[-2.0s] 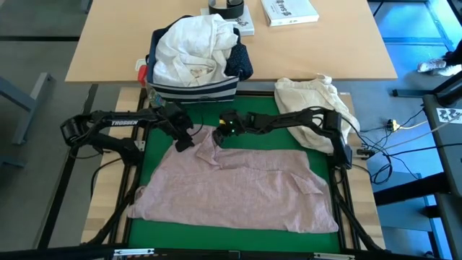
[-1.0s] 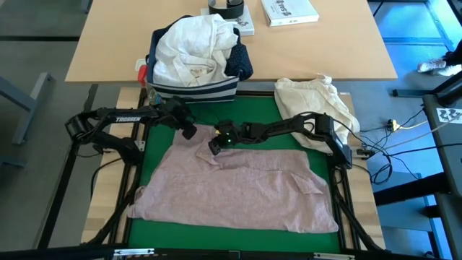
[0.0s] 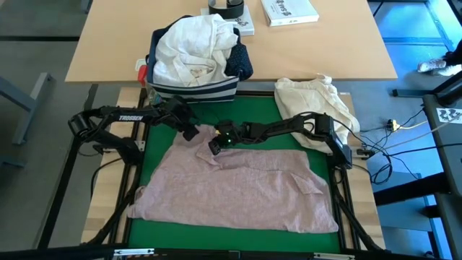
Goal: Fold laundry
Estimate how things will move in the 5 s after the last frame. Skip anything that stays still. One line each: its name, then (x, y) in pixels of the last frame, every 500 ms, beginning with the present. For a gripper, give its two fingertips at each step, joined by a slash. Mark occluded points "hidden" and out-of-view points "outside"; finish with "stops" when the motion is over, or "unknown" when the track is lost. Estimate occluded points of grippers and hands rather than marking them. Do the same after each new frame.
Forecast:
pink shirt: (233, 186) (233, 186) (233, 186) (232, 182) (230, 176) (227, 170) stops
robot's left gripper: (197, 130)/(200, 133) (198, 129)/(199, 132) (196, 127)/(196, 127) (191, 119)/(191, 119) (181, 110)/(182, 110) (181, 102)/(181, 102) (180, 108)/(183, 112) (184, 141)/(187, 144) (181, 143)/(184, 146) (180, 142)/(184, 146) (185, 143)/(187, 147)
robot's right gripper: (209, 142)/(212, 140) (209, 142)/(212, 140) (216, 149)/(219, 144) (229, 158)/(230, 153) (229, 158)/(230, 153) (230, 158)/(231, 153) (229, 157)/(230, 152) (212, 140)/(214, 134) (211, 136)/(213, 131) (224, 129)/(224, 129) (227, 133)/(229, 129)

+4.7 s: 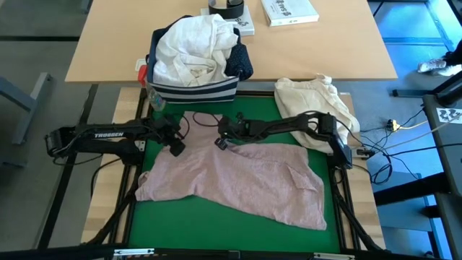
pink shirt: (228, 170) (228, 171) (229, 172) (231, 178) (233, 183) stops
robot's left gripper: (180, 142)/(184, 146) (182, 151)/(183, 155) (166, 177)/(167, 182) (157, 183)/(159, 188) (174, 177)/(175, 182) (161, 182)/(162, 187) (180, 158)/(182, 165) (184, 121)/(191, 126) (188, 123)/(194, 127) (191, 125)/(192, 125) (192, 125)/(192, 125)
robot's right gripper: (223, 128)/(224, 127) (241, 151)/(242, 146) (266, 188)/(267, 182) (284, 201)/(285, 195) (278, 191)/(279, 185) (287, 193)/(288, 188) (253, 152)/(255, 148) (239, 139)/(245, 135) (237, 141)/(243, 136) (229, 135)/(235, 134) (221, 134)/(227, 133)

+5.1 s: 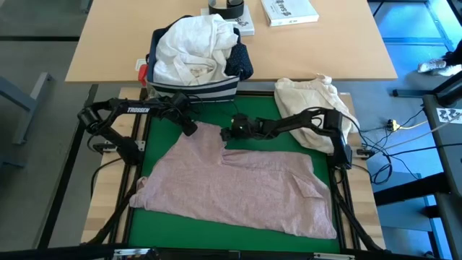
robot's left gripper: (192, 125)/(192, 125) (191, 120)/(191, 120) (190, 112)/(190, 113) (188, 121)/(188, 122) (178, 139)/(177, 140) (174, 150)/(174, 151) (175, 151)/(174, 153) (178, 140)/(176, 145) (185, 148)/(184, 152) (187, 140)/(186, 144) (201, 141)/(201, 146)
robot's right gripper: (220, 135)/(227, 134) (225, 134)/(226, 134) (224, 125)/(224, 125) (221, 129)/(222, 129) (219, 145)/(219, 145) (221, 158)/(221, 158) (221, 161)/(221, 160) (221, 160)/(220, 152) (217, 160)/(217, 154) (221, 157)/(221, 150) (257, 170)/(257, 163)

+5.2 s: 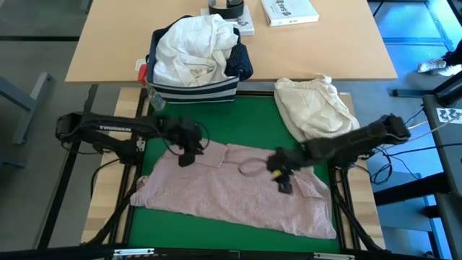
pink shirt: (235, 184) (235, 184) (235, 184) (235, 184) (234, 181) (230, 172) (227, 170) (228, 171) (231, 177) (235, 184) (237, 184)
robot's left gripper: (204, 151)/(204, 156) (203, 162)/(204, 167) (206, 160)/(207, 165) (204, 168)/(204, 173) (196, 162)/(196, 167) (194, 137)/(193, 141) (206, 161)/(205, 166) (213, 183)/(214, 187) (211, 187)/(212, 192) (193, 155)/(194, 160) (191, 158)/(192, 163)
robot's right gripper: (273, 184)/(272, 177) (307, 190)/(308, 183) (310, 175)/(313, 169) (299, 191)/(300, 185) (292, 189)/(293, 183) (279, 202)/(280, 196) (288, 195)/(288, 188) (288, 180)/(289, 173) (298, 191)/(300, 185) (298, 201)/(298, 195) (294, 191)/(296, 185)

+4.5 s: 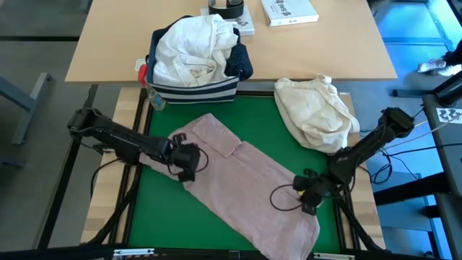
pink shirt: (235, 184) (237, 185) (239, 185) (239, 185) (239, 185) (239, 185) (235, 177) (231, 172) stops
robot's left gripper: (192, 154)/(193, 159) (191, 157)/(192, 162) (196, 151)/(196, 156) (209, 143)/(210, 149) (210, 147)/(211, 155) (188, 153)/(190, 160) (193, 132)/(193, 139) (188, 126)/(189, 133) (221, 163)/(222, 172) (256, 229)/(257, 239) (260, 243)/(262, 255)
robot's right gripper: (296, 199)/(297, 193) (294, 193)/(296, 187) (296, 205)/(296, 199) (289, 196)/(289, 189) (290, 208)/(289, 201) (287, 200)/(286, 193) (280, 195)/(279, 188) (271, 180)/(271, 174) (298, 207)/(294, 200) (317, 224)/(311, 217) (304, 217)/(298, 207)

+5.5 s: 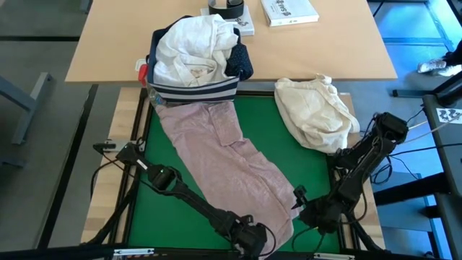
pink shirt: (230, 171) (230, 171) (230, 171) (230, 171) (230, 171) (231, 171) (231, 171) (230, 168) (224, 160) (217, 151) (214, 147)
robot's left gripper: (253, 240)/(254, 250) (252, 240)/(252, 241) (266, 248)/(266, 258) (258, 246)/(255, 256) (253, 250)/(252, 251) (256, 247)/(256, 247) (260, 241)/(260, 241) (260, 233)/(260, 233) (245, 216)/(245, 216) (222, 184)/(222, 184) (199, 160)/(199, 160)
robot's right gripper: (298, 219)/(292, 209) (297, 216)/(292, 208) (297, 215)/(293, 209) (297, 215)/(293, 209) (296, 215)/(293, 209) (294, 211)/(294, 210) (298, 213)/(297, 213) (300, 211)/(300, 211) (287, 192)/(287, 192) (266, 162)/(266, 162) (250, 132)/(250, 132)

